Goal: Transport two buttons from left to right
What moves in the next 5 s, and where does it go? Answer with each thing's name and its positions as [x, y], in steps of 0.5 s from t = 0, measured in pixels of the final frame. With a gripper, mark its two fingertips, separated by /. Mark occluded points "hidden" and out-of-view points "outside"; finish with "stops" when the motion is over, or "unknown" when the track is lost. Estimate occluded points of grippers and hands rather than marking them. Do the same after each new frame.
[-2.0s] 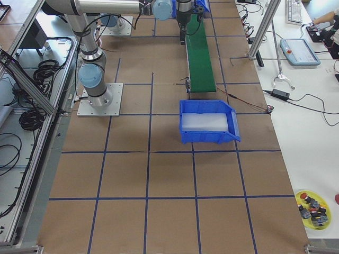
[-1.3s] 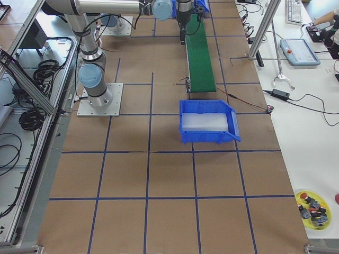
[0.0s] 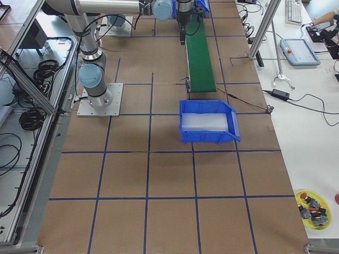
robot's left gripper: outside outside outside outside outside/[177, 4] [176, 3]/[176, 8] [176, 4]/[176, 9] [177, 4]/[177, 7] outside outside outside

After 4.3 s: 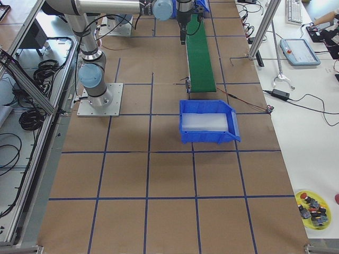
yellow-capped push button: hidden hidden hidden hidden hidden [195, 22] [195, 23] [195, 25] [196, 27] [196, 29] [196, 31]
robot's left gripper: outside outside outside [196, 10]/[197, 12] [193, 18]/[194, 20] [192, 21]/[193, 23] [194, 13]/[196, 19] [194, 0]/[196, 6] outside outside outside

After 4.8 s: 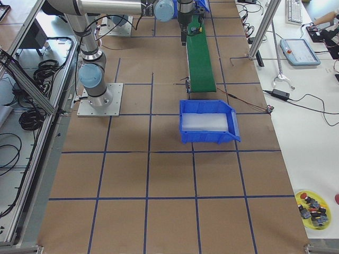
yellow-capped push button: [196, 30] [196, 32] [197, 34] [197, 36] [197, 38] [198, 40] [198, 42] [198, 43] [199, 46] [199, 48] [200, 50]
robot's left gripper: outside outside outside [190, 1]/[191, 6] [190, 3]/[190, 9] [191, 4]/[191, 6] outside/[191, 1] outside outside [195, 1]/[196, 3] [194, 12]/[194, 14]
robot's right gripper: [185, 34]/[184, 45] [185, 34]/[184, 45] [185, 34]/[184, 45] [187, 37]/[186, 48] [193, 43]/[192, 53] [196, 46]/[195, 56] [196, 46]/[196, 57] [197, 47]/[197, 58] [198, 50]/[197, 60] [199, 50]/[199, 61] [201, 51]/[201, 61]

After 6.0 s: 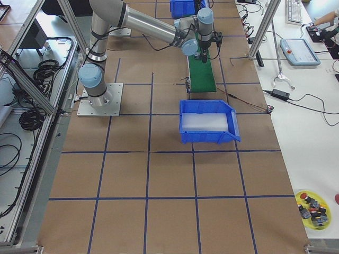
yellow-capped push button: [200, 55] [201, 57] [201, 60] [201, 62] [201, 64] [202, 67] [204, 76] [206, 85] [207, 95] [201, 106] [195, 117]
robot's left gripper: [195, 16]/[196, 18] [198, 7]/[200, 13] outside/[198, 4] outside outside outside stops
robot's right gripper: [204, 51]/[204, 62] [205, 52]/[204, 63] [204, 53]/[204, 64] [203, 58]/[203, 68] [203, 59]/[203, 70] [202, 63]/[202, 72] [198, 68]/[198, 73] [202, 73]/[202, 78] [205, 94]/[206, 101] [196, 112]/[196, 118] [192, 119]/[191, 125]

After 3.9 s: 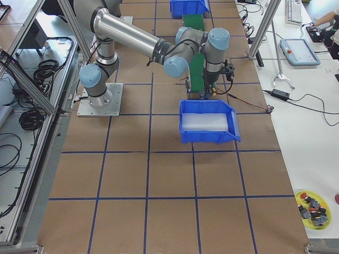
yellow-capped push button: [208, 93] [202, 104] [195, 115] [192, 121] [191, 123] stops
red-capped push button: hidden hidden hidden [197, 37] [197, 38] [198, 40] hidden hidden hidden [199, 48] [199, 50]
robot's right gripper: [206, 91]/[207, 98] [197, 109]/[197, 116] [192, 118]/[192, 124] [191, 122]/[191, 128] [191, 123]/[190, 129] [191, 120]/[191, 130] [196, 115]/[196, 128] [194, 101]/[194, 115] [198, 80]/[199, 93] [201, 61]/[199, 73] [204, 48]/[203, 59]

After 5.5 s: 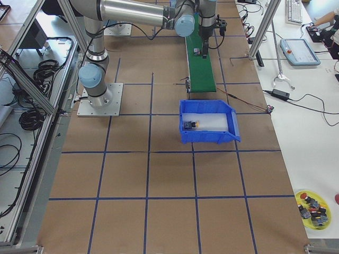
red-capped push button: [200, 52] [200, 54] [200, 56] [201, 57] [201, 59] [201, 62] [202, 64] [202, 66] [202, 68] [209, 74] [216, 80]
robot's right gripper: [204, 47]/[204, 58] [204, 44]/[204, 56] [204, 47]/[203, 58] [202, 51]/[200, 63] [201, 51]/[199, 63] [202, 52]/[199, 63] [201, 56]/[199, 67] [200, 63]/[198, 72] [199, 67]/[198, 72] [207, 69]/[207, 73] [212, 82]/[212, 87]

